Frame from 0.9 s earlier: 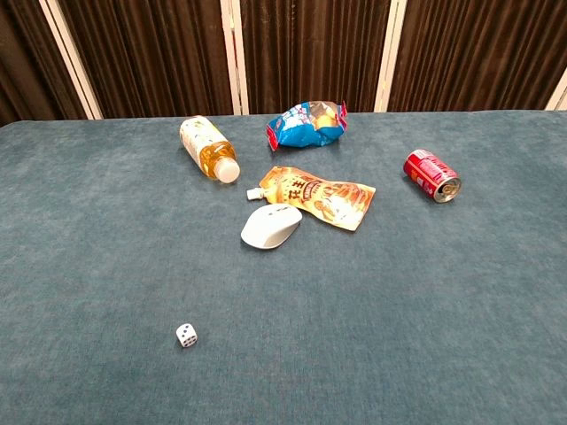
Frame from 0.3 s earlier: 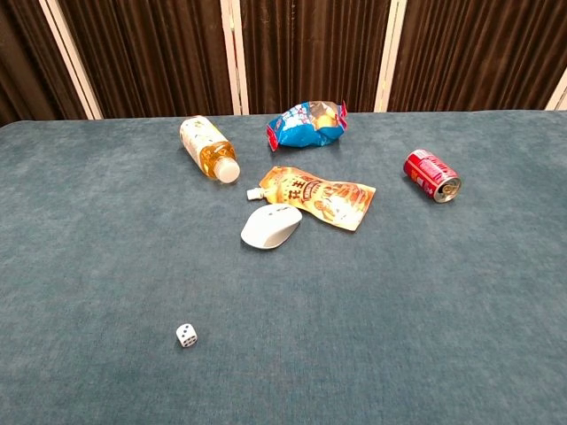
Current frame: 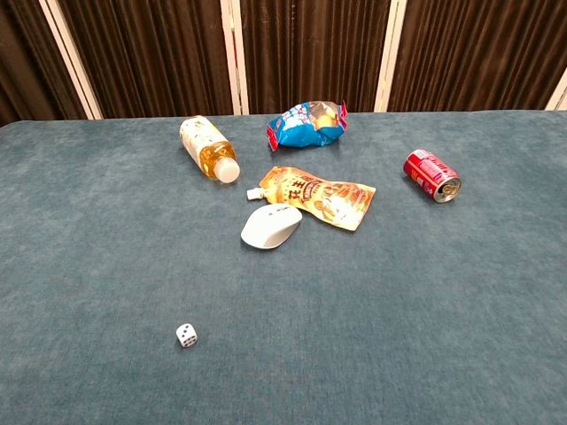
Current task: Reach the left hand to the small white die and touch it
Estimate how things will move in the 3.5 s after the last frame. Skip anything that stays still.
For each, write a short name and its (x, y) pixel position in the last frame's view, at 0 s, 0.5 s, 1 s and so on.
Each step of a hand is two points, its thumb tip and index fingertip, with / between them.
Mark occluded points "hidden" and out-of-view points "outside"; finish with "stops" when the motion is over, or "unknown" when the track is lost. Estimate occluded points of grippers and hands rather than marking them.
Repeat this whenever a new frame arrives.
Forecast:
small white die: (186, 336) (186, 336) (186, 336) (186, 336) (186, 336) (183, 332) (173, 332) (173, 332)
left robot hand: outside (3, 304)/(94, 252) (51, 347)/(147, 304) (96, 358)/(183, 319) (106, 373)/(193, 334) (89, 376)/(180, 332) (53, 382)/(147, 339) (2, 285)/(89, 201)

